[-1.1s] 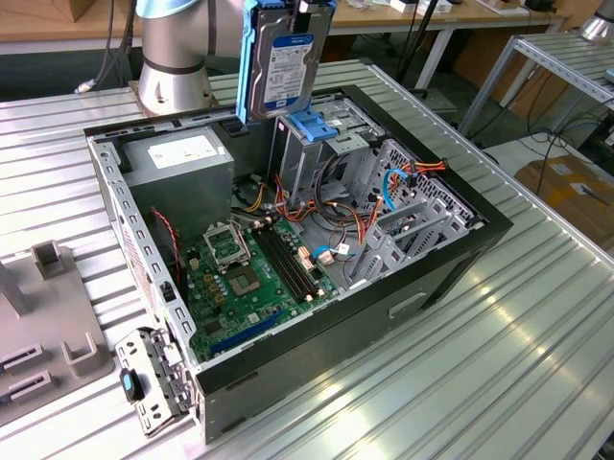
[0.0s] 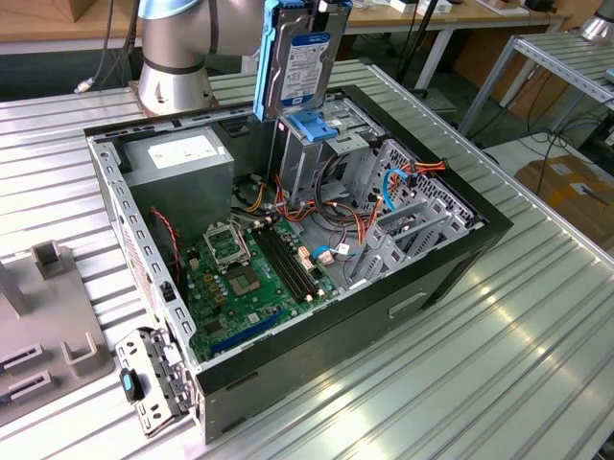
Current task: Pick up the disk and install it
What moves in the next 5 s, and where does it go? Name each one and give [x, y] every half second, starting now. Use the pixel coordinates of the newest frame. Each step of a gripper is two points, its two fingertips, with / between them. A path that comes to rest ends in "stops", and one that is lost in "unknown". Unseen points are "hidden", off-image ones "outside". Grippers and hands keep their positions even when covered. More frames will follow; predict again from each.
hard disk in blue caddy: [299, 57] [301, 56] [304, 56] [306, 56] [308, 56] [315, 55] [323, 55] [330, 55] [332, 55] stops
gripper: [305, 18]/[317, 29] [312, 18]/[324, 28] [312, 18]/[324, 28] [313, 18]/[324, 28] [314, 18]/[326, 28] [321, 17]/[333, 28] [331, 17]/[343, 27] [337, 16]/[349, 27] [340, 16]/[352, 26] stops

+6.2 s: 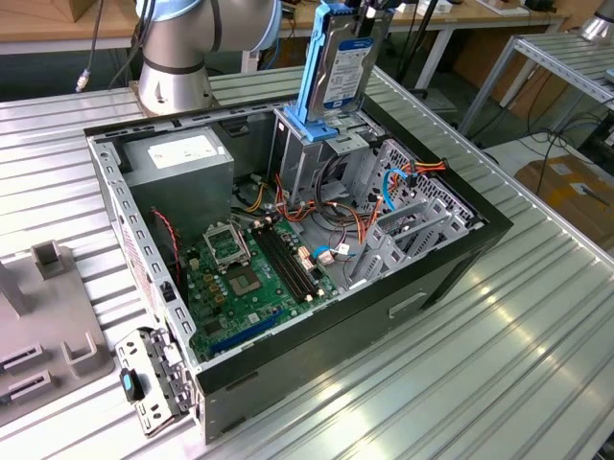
hard disk in blue caddy: [342, 62] [345, 64] [346, 65] [347, 66] [347, 66] [350, 68] [353, 71] stops
gripper: [350, 25]/[363, 35] [352, 26]/[365, 36] [353, 27]/[366, 37] [353, 27]/[366, 37] [354, 28]/[367, 38] [357, 30]/[370, 40] [360, 33]/[373, 43] [360, 32]/[374, 43] [361, 29]/[375, 40] stops

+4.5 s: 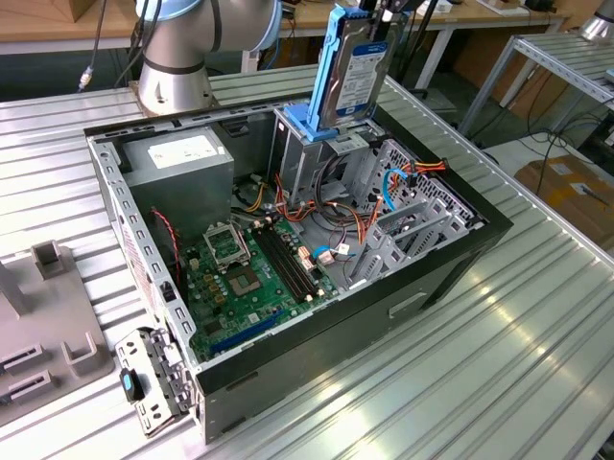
hard disk in blue caddy: [356, 67] [356, 67] [356, 66] [358, 67] [361, 69] [364, 70] [366, 71] [369, 72] [372, 73] stops
gripper: [363, 28]/[377, 38] [363, 27]/[377, 38] [364, 26]/[377, 37] [364, 27]/[378, 37] [369, 31]/[383, 41] [376, 36]/[390, 47] [378, 33]/[392, 44] [379, 32]/[393, 43] [381, 34]/[396, 45] [383, 36]/[398, 47] [386, 38]/[401, 49]

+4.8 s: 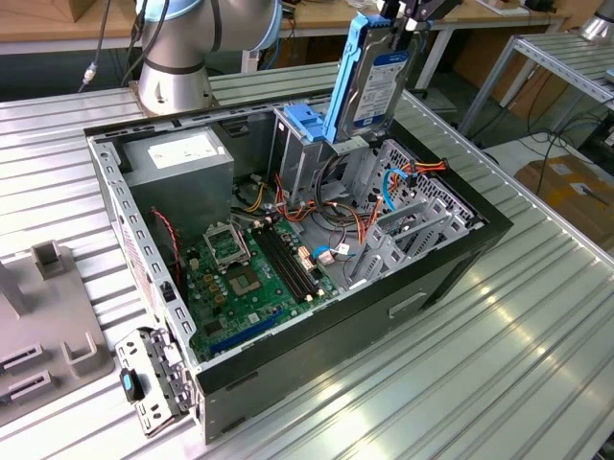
hard disk in blue caddy: [375, 76] [376, 77] [377, 77] [378, 78] [381, 82] [386, 87] [392, 92] [397, 97] [404, 102] [408, 107] [414, 112]
gripper: [385, 37]/[400, 48] [386, 38]/[401, 49] [387, 38]/[401, 49] [387, 38]/[402, 49] [389, 40]/[404, 51] [394, 43]/[409, 55] [400, 48]/[415, 60] [409, 55]/[425, 68] [417, 61]/[433, 74] [424, 67]/[441, 79] [430, 71]/[447, 84]

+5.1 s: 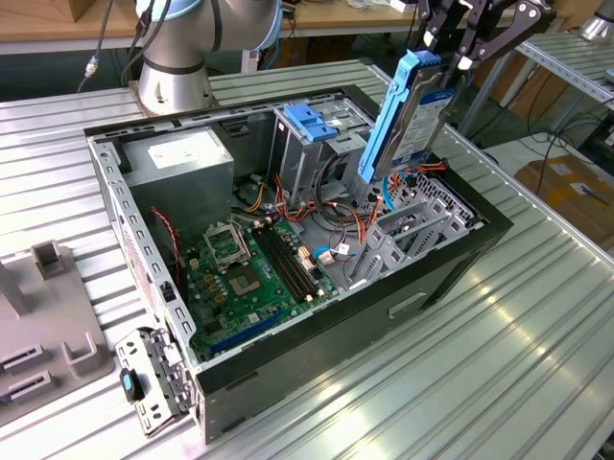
hard disk in blue caddy: [415, 113] [417, 114] [418, 116] [420, 117] [422, 118] [426, 122] [433, 128] [436, 130] [436, 133] [435, 139] [434, 141]
gripper: [431, 72]/[448, 85] [434, 75]/[452, 88] [434, 75]/[452, 88] [434, 75]/[452, 88] [435, 76]/[453, 89] [440, 79]/[458, 93] [449, 86]/[468, 100] [452, 89]/[471, 103] [451, 92]/[470, 106] [450, 98]/[468, 112] [449, 100]/[468, 114]

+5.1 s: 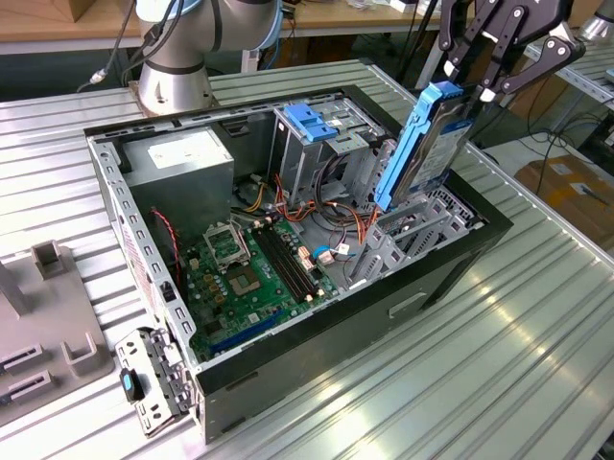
hard disk in blue caddy: [434, 142] [434, 143] [434, 145] [436, 148] [437, 149] [438, 151] [438, 153] [439, 155] stops
gripper: [449, 100]/[468, 114] [449, 100]/[467, 114] [449, 104]/[467, 118] [451, 106]/[469, 120] [453, 108]/[471, 122] [453, 108]/[471, 122] [453, 108]/[471, 123] [456, 112]/[474, 126] stops

